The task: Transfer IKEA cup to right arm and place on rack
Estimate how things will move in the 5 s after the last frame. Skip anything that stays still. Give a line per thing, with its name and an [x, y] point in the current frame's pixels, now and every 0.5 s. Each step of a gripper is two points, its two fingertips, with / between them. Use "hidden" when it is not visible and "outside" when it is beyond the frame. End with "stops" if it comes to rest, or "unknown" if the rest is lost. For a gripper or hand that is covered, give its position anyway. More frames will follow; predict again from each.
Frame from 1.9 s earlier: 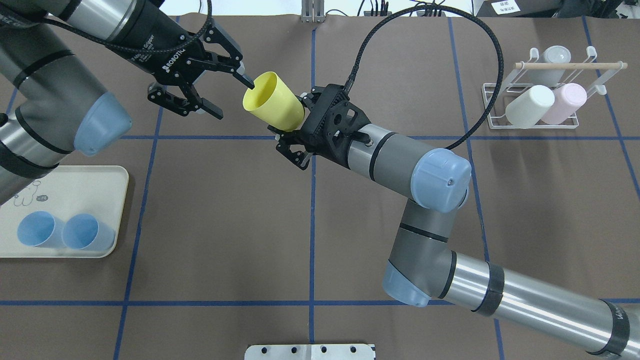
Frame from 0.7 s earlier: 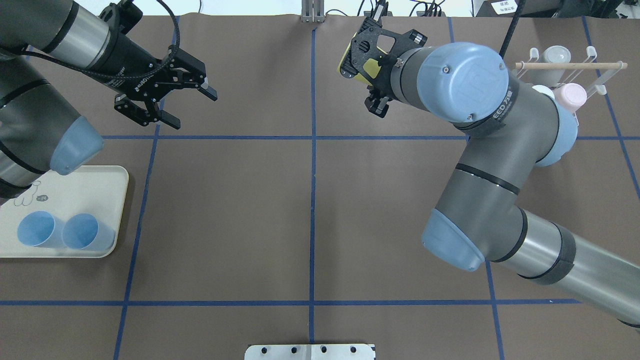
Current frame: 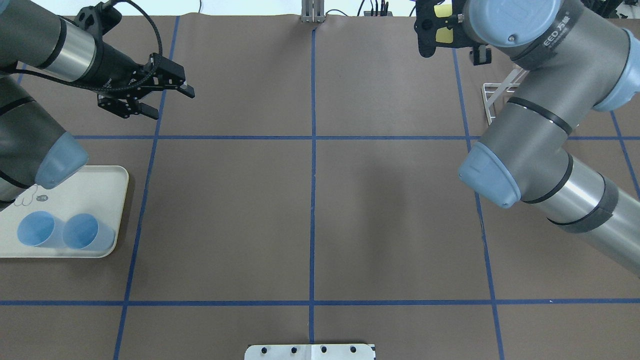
yellow cup: [445, 23] hidden hidden [552, 10] [555, 17] [551, 27] [546, 34] [544, 41] hidden hidden [522, 64]
robot's left gripper: [160, 114]/[193, 94] [149, 116]/[182, 100] [149, 116]/[181, 99] [149, 115]/[182, 99] [150, 114]/[182, 98] [150, 114]/[183, 98] [151, 114]/[183, 98] [156, 118]/[189, 103] [158, 120]/[191, 105] [156, 121]/[189, 106] [136, 119]/[169, 105]
robot's right gripper: [470, 40]/[469, 6] [526, 6]/outside outside [559, 9]/outside [573, 19]/[551, 0] [570, 28]/[548, 10] [565, 34]/[544, 17] [564, 40]/[543, 23] [555, 48]/[530, 29] [549, 47]/[520, 23] [523, 44]/[501, 11]

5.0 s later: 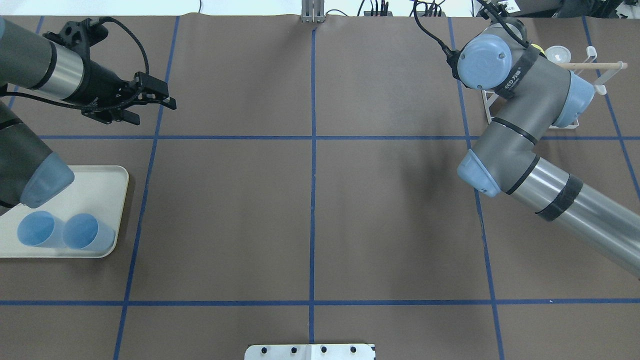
light blue cup: [42, 230] [42, 230] [42, 230] [42, 230] [42, 230] [42, 230] [43, 228] [44, 220] [48, 167] [92, 108] [147, 59]
robot's left gripper: [138, 119]/[172, 105] [73, 128]/[108, 122] [11, 167]/[50, 165] outside/[22, 201] outside/[32, 217] [6, 222]/[36, 224] [24, 224]/[28, 224] [23, 219]/[24, 219] [15, 173]/[16, 173] [63, 115]/[64, 115] [121, 68]/[122, 67]
robot's right gripper: [524, 43]/[501, 11] [487, 62]/[486, 20] [439, 80]/[465, 44] [412, 99]/[442, 71] [408, 103]/[438, 75] [408, 103]/[438, 75] [407, 103]/[438, 76] [404, 103]/[434, 75] [382, 99]/[411, 70] [350, 88]/[378, 58] [304, 96]/[332, 64]

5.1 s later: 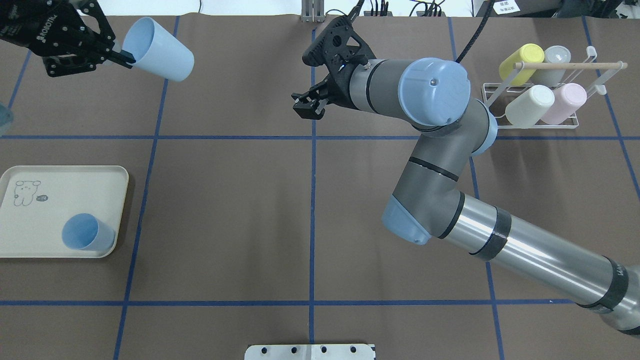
light blue cup: [158, 49] [192, 52] [212, 67] [223, 79] [231, 89] [235, 92] [239, 92] [262, 81] [317, 60] [421, 58] [518, 61]
robot's left gripper: [132, 62]/[133, 61] [166, 63]/[166, 62] [184, 77]/[185, 76] [196, 90]/[196, 89] [205, 101]/[206, 100] [208, 102]/[209, 101] [205, 106]/[220, 88] [184, 107]/[218, 70] [159, 108]/[191, 79] [134, 101]/[166, 80] [127, 105]/[160, 86]
robot's right gripper: [295, 98]/[323, 65] [262, 116]/[287, 78] [240, 130]/[264, 87] [232, 131]/[258, 87] [228, 129]/[253, 83] [230, 120]/[248, 87] [235, 120]/[253, 87] [254, 110]/[272, 78] [320, 88]/[336, 55] [428, 80]/[434, 44] [544, 68]/[539, 33]

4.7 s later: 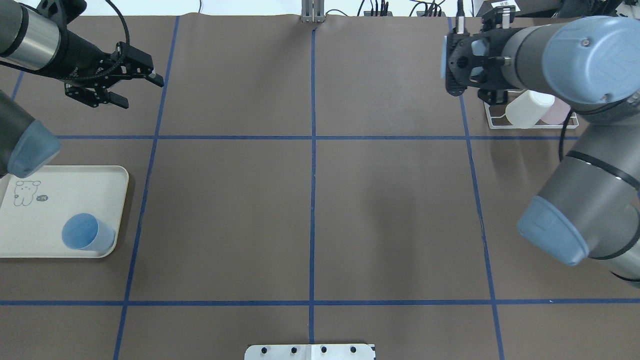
light blue cup: [464, 58] [552, 63] [620, 72] [636, 83] [625, 82] [617, 78] [615, 79] [611, 83] [602, 94] [594, 98] [591, 99]
robot's left gripper: [129, 103]/[161, 83] [127, 106]/[160, 87] [127, 107]/[160, 88] [128, 107]/[160, 88] [128, 107]/[160, 88] [128, 107]/[160, 88] [128, 107]/[160, 89] [128, 107]/[160, 89] [128, 107]/[160, 89] [128, 107]/[161, 88] [118, 106]/[150, 89]
robot's right gripper: [473, 76]/[476, 39] [584, 68]/[575, 35] outside/[638, 46] outside outside/[638, 53] outside/[627, 52] outside/[622, 58] outside/[617, 63] outside/[613, 64] [639, 80]/[604, 56] [606, 80]/[583, 48]

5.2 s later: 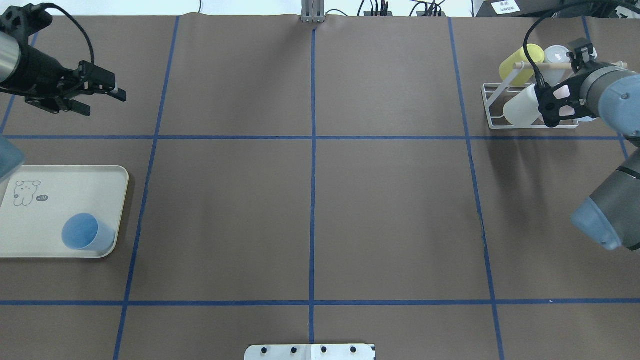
light blue cup: [88, 233] [88, 233] [88, 233] [88, 233] [88, 232] [90, 228] [88, 219] [96, 182] [136, 129] [194, 87] [236, 79]
robot's left gripper: [90, 111]/[123, 98] [39, 139]/[74, 131] [34, 186]/[71, 183] [38, 216]/[75, 216] [48, 223]/[76, 223] [67, 223]/[68, 223] [67, 220]/[67, 220] [63, 185]/[63, 185] [105, 133]/[106, 133] [164, 90]/[165, 89] [211, 88]/[211, 87]
robot's right gripper: [581, 92]/[571, 55] [530, 119]/[545, 79] [482, 138]/[508, 107] [459, 146]/[485, 118] [454, 150]/[480, 122] [449, 151]/[474, 123] [438, 147]/[464, 118] [409, 135]/[433, 106] [372, 121]/[393, 88] [326, 123]/[344, 89] [285, 129]/[304, 91]

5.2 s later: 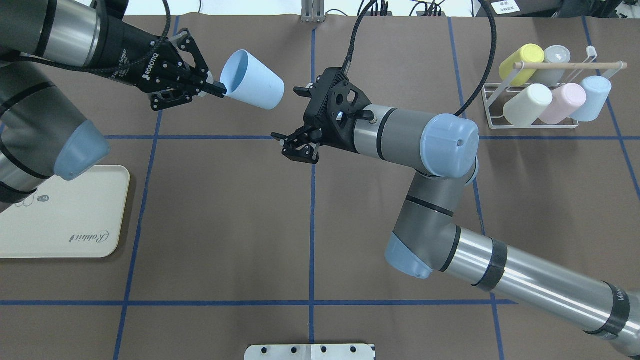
light blue cup: [252, 80] [262, 86] [271, 93] [280, 96] [287, 96] [320, 78] [383, 56] [491, 29] [574, 14] [603, 14] [609, 15]
robot's left gripper: [223, 91]/[223, 90] [235, 100]/[235, 99] [244, 105]/[245, 105] [254, 104]/[254, 103] [236, 110]/[258, 79] [186, 107]/[214, 74] [157, 112]/[184, 86] [117, 102]/[144, 82] [91, 99]/[118, 85] [88, 102]/[116, 88] [87, 106]/[114, 91]
robot's right gripper: [275, 135]/[295, 94] [269, 135]/[289, 92] [267, 131]/[286, 86] [267, 123]/[286, 84] [273, 121]/[289, 89] [303, 107]/[318, 77] [383, 81]/[392, 46] [497, 42]/[496, 5] [603, 7]/outside outside outside

